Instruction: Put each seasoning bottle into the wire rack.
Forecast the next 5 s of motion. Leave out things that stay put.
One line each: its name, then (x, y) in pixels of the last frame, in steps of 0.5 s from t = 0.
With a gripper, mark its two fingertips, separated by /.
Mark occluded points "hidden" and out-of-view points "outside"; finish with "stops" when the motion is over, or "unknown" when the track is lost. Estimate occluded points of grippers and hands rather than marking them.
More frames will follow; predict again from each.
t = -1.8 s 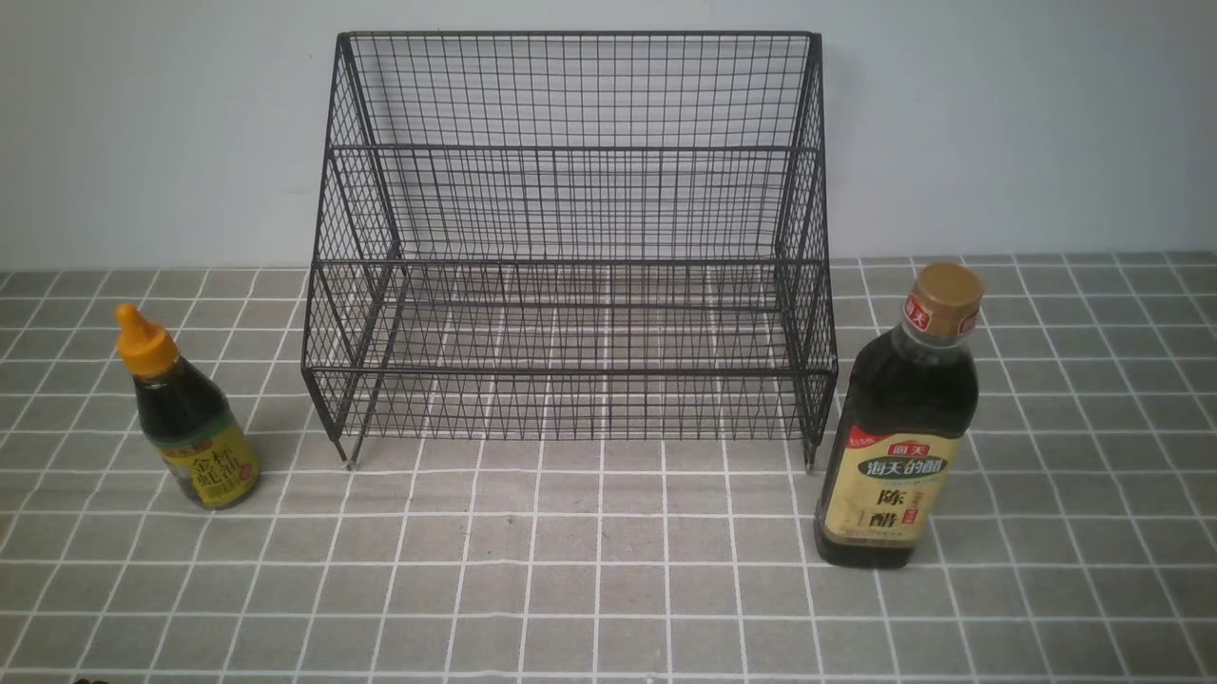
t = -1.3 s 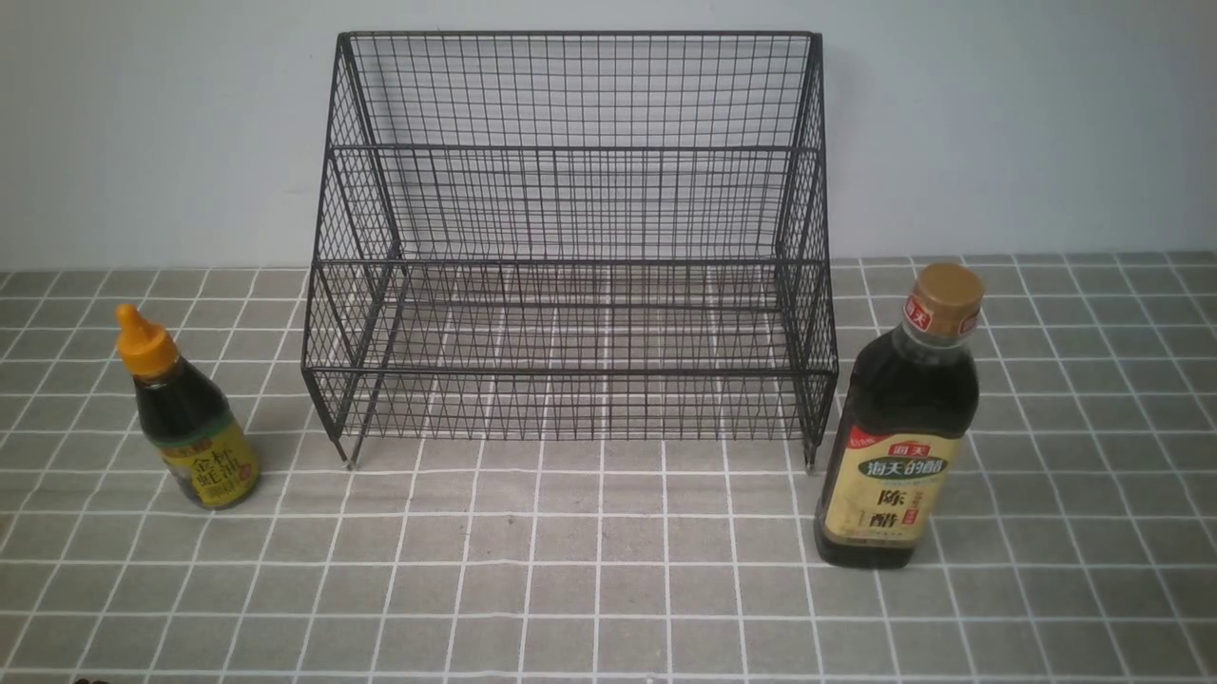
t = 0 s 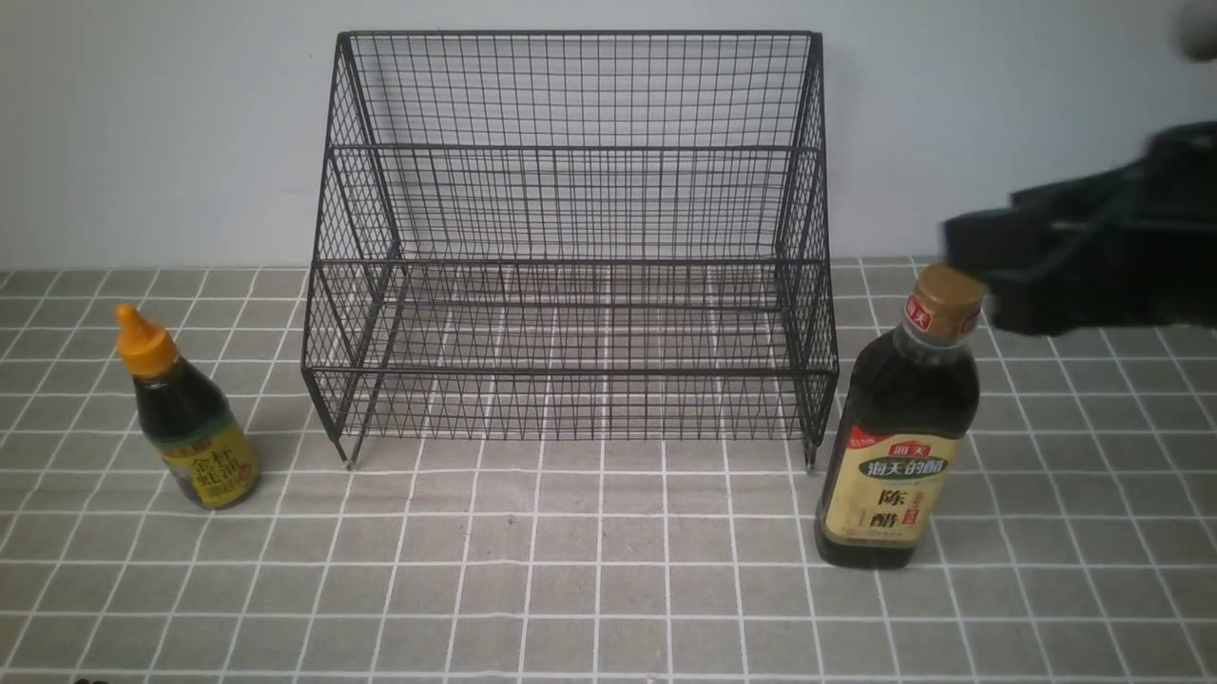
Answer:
tall dark vinegar bottle: (899, 424) (921, 354) (942, 284) (895, 228) (803, 180) (742, 172) (730, 217) stops
robot's right gripper: (962, 246)/(1017, 227) (849, 334)/(943, 302) (914, 300)/(966, 279) outside outside (703, 91)/(746, 78) (706, 89)/(769, 73) outside outside outside outside

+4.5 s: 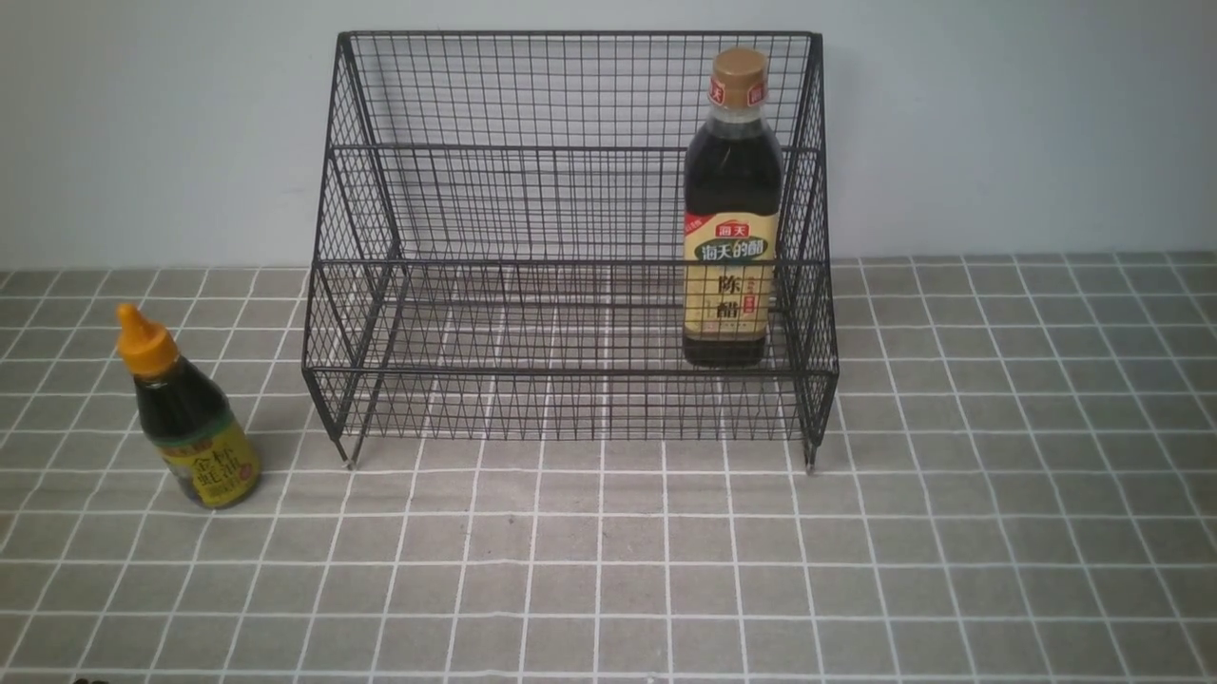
small sauce bottle with orange cap: (190, 416) (190, 416) (190, 416) (190, 416) (190, 416) (190, 416) (190, 416) (190, 416) (190, 416) (190, 416) (195, 308)
robot's left gripper: outside outside outside outside outside outside (151, 373)/(164, 373) (123, 451)/(132, 450) (65, 339)/(112, 333) (116, 324)/(214, 340) (156, 358)/(203, 366)

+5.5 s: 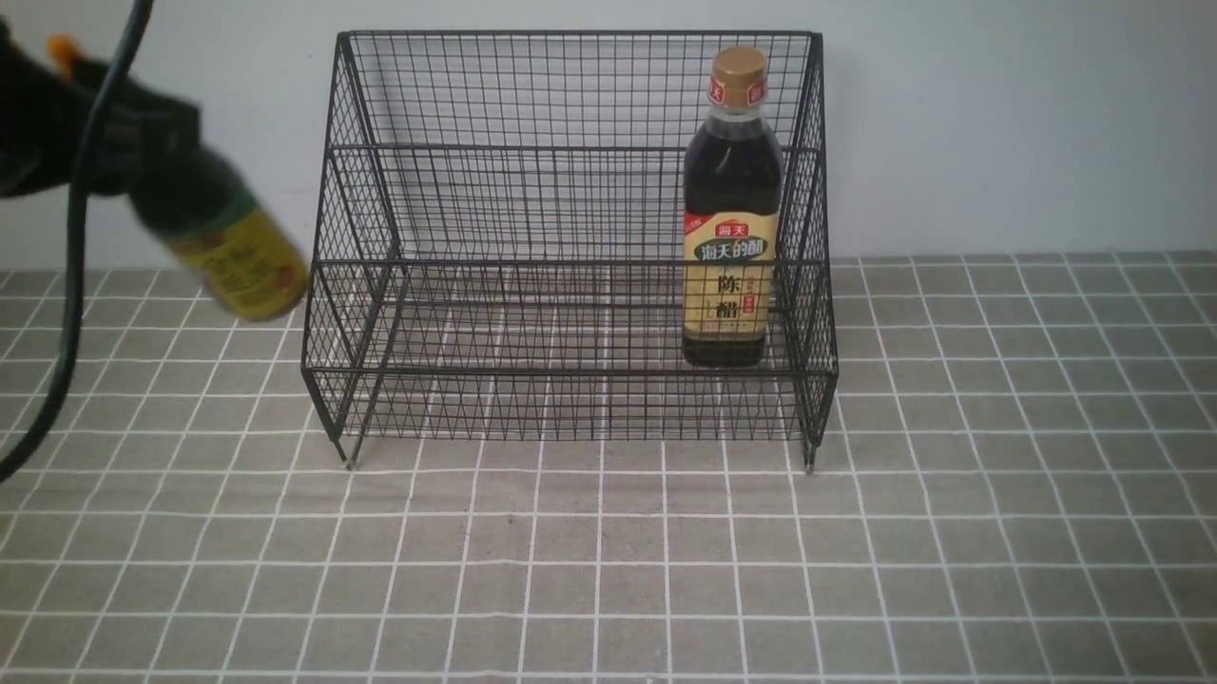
small sauce bottle with orange cap: (200, 200) (363, 207) (414, 310) (441, 328) stops
robot's left gripper: (135, 113)/(191, 121) (329, 123)/(377, 134) (393, 269)/(432, 278) (368, 210)/(434, 227) (278, 289)/(278, 289) (62, 596)/(62, 596) outside outside stops

